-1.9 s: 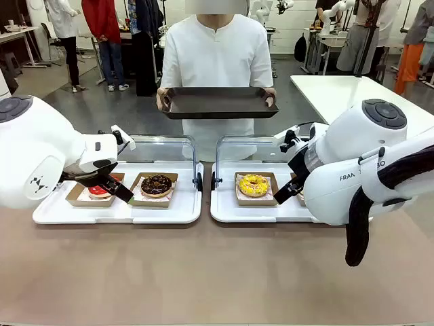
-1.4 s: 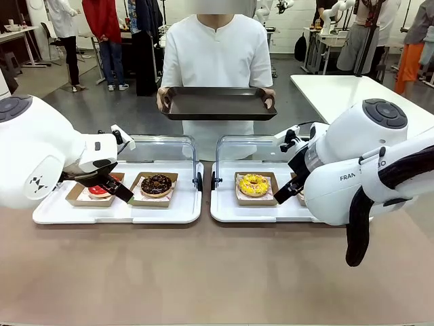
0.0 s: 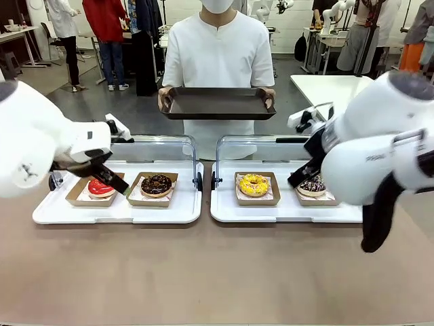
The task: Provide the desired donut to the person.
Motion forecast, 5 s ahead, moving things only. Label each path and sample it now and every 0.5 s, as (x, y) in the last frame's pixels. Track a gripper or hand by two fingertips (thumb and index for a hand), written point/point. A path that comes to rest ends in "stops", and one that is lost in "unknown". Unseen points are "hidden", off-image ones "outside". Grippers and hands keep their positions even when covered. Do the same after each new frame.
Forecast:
black serving tray: (218, 103) (218, 104) (218, 104) (217, 105) (216, 106) (216, 106) (216, 106) (216, 105) (214, 105) (210, 102) (207, 101)
hand on the right: (266, 92)/(267, 107) (266, 93)/(267, 107) (265, 93)/(267, 107) (265, 94)/(267, 108) (264, 94)/(266, 109) (264, 94)/(266, 109) (264, 94)/(266, 108) (264, 94)/(266, 108) (264, 94)/(264, 107) (265, 87)/(267, 105) (283, 83)/(288, 101)
robot's left gripper: (126, 191)/(104, 176) (82, 148)/(61, 132) (65, 128)/(43, 112) (67, 130)/(45, 115) (74, 133)/(79, 120) (31, 111)/(57, 99) (3, 105)/(22, 93) outside/(11, 102) outside/(4, 103) stops
robot's right gripper: (317, 170)/(292, 185) (368, 144)/(337, 162) (376, 130)/(344, 148) (378, 130)/(346, 149) (372, 133)/(369, 148) (409, 107)/outside outside outside outside stops

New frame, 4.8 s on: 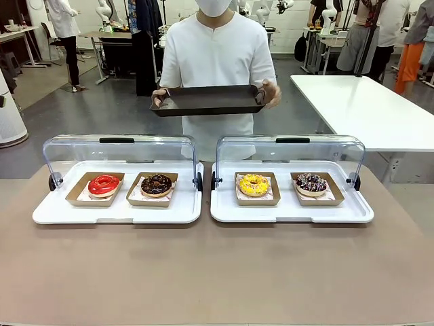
black serving tray: (208, 101) (205, 102) (202, 103) (199, 104) (197, 104) (197, 105) (203, 104) (205, 103) stops
hand on the left: (164, 92)/(159, 105) (163, 93)/(156, 106) (160, 93)/(153, 107) (157, 94)/(150, 107) (155, 94)/(148, 108) (156, 95)/(149, 109) (160, 94)/(154, 108) (162, 93)/(156, 107) stops
hand on the right: (265, 83)/(269, 104) (310, 84)/(316, 97) (326, 88)/(333, 102) (322, 96)/(327, 114) (319, 100)/(323, 121) stops
robot's right gripper: outside outside outside outside outside outside outside outside outside (414, 92)/(429, 96) (389, 128)/(399, 140)

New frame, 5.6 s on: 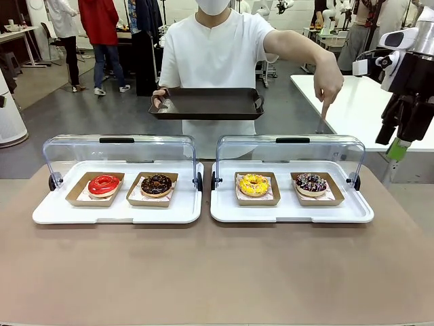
robot's right gripper: (382, 145)/(392, 159) (381, 145)/(391, 159) (363, 146)/(376, 169) (342, 174)/(357, 201) (336, 181)/(349, 203) (331, 178)/(342, 199) (332, 178)/(343, 199) (332, 179)/(342, 200) (327, 185)/(339, 207) (331, 192)/(343, 213) (334, 190)/(344, 210)

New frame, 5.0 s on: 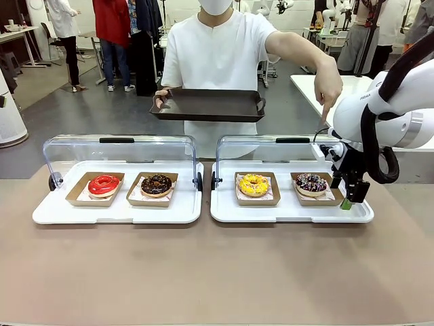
paper box with sprinkled chocolate donut: (317, 188) (317, 188) (317, 188) (317, 188) (318, 189) (319, 190) (320, 192) (325, 192) (336, 179) (343, 144) (344, 131)
hand on the right: (320, 103)/(321, 124) (320, 103)/(321, 124) (320, 103)/(321, 124) (321, 103)/(322, 124) (321, 103)/(322, 124) (321, 104)/(322, 124) (321, 104)/(323, 124) (315, 99)/(320, 111) (295, 88)/(304, 90) (261, 94)/(264, 108) (260, 93)/(264, 106)
robot's right gripper: (334, 190)/(344, 210) (327, 190)/(337, 209) (326, 194)/(335, 212) (329, 201)/(333, 211) (330, 208)/(331, 210) (331, 208)/(331, 209) (330, 206)/(330, 206) (340, 208)/(340, 208) (359, 188)/(359, 189) (367, 148)/(367, 148) (365, 136)/(366, 136)

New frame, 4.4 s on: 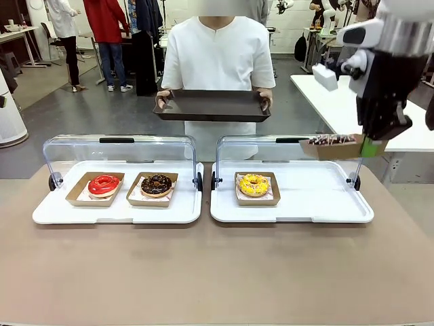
paper box with sprinkled chocolate donut: (343, 146) (344, 134) (343, 129) (343, 129) (343, 129) (342, 128) (330, 119) (283, 84) (257, 79) (247, 93) (245, 107)
black serving tray: (212, 105) (211, 102) (209, 101) (207, 106) (206, 114) (207, 121) stops
hand on the left: (169, 94)/(162, 107) (166, 92)/(160, 104) (162, 91)/(156, 103) (155, 94)/(149, 108) (151, 101)/(145, 116) (151, 106)/(144, 122) stops
hand on the right: (261, 94)/(264, 109) (260, 93)/(264, 106) (260, 92)/(264, 105) (261, 94)/(266, 109) (264, 101)/(270, 117) (267, 106)/(274, 124) stops
robot's right gripper: (366, 155)/(367, 156) (365, 136)/(365, 136) (366, 136)/(366, 137) (365, 136)/(366, 137) (365, 136)/(366, 137) (365, 136)/(366, 137) (357, 125)/(357, 125) (294, 78)/(294, 79) (259, 81)/(259, 81) (259, 100)/(259, 100) (258, 113)/(258, 114)

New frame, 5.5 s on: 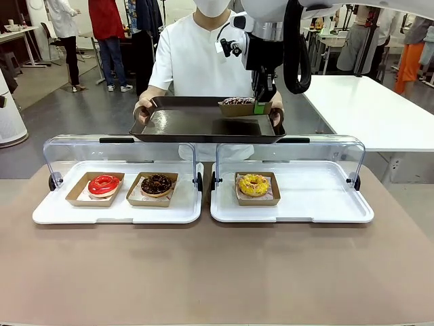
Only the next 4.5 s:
paper box with sprinkled chocolate donut: (245, 107) (247, 107) (251, 110) (254, 113) (254, 113) (253, 115) (251, 114) (253, 109) (255, 103) (251, 102)
black serving tray: (207, 120) (208, 119) (209, 119) (212, 120) (211, 120) (210, 121) (209, 120) (212, 115) (217, 108) (217, 106)
hand on the left: (151, 105)/(144, 122) (151, 105)/(144, 121) (151, 105)/(144, 121) (154, 105)/(147, 122) (153, 105)/(146, 122) (152, 106)/(145, 123) (150, 106)/(143, 121) (153, 102)/(146, 117) (161, 96)/(154, 110) (168, 95)/(162, 108)
hand on the right: (271, 105)/(275, 124) (271, 105)/(275, 124) (272, 105)/(276, 123) (275, 105)/(279, 123) (275, 105)/(278, 123) (272, 105)/(277, 124) (271, 104)/(276, 122) (274, 100)/(279, 117) (275, 95)/(278, 110) (269, 95)/(272, 109)
robot's right gripper: (258, 113)/(258, 113) (258, 113)/(258, 113) (261, 118)/(261, 119) (264, 110)/(266, 125) (263, 114)/(265, 125) (263, 109)/(266, 124) (290, 103)/(299, 120) (361, 122)/(375, 146) (370, 134)/(381, 157) (372, 130)/(383, 154)

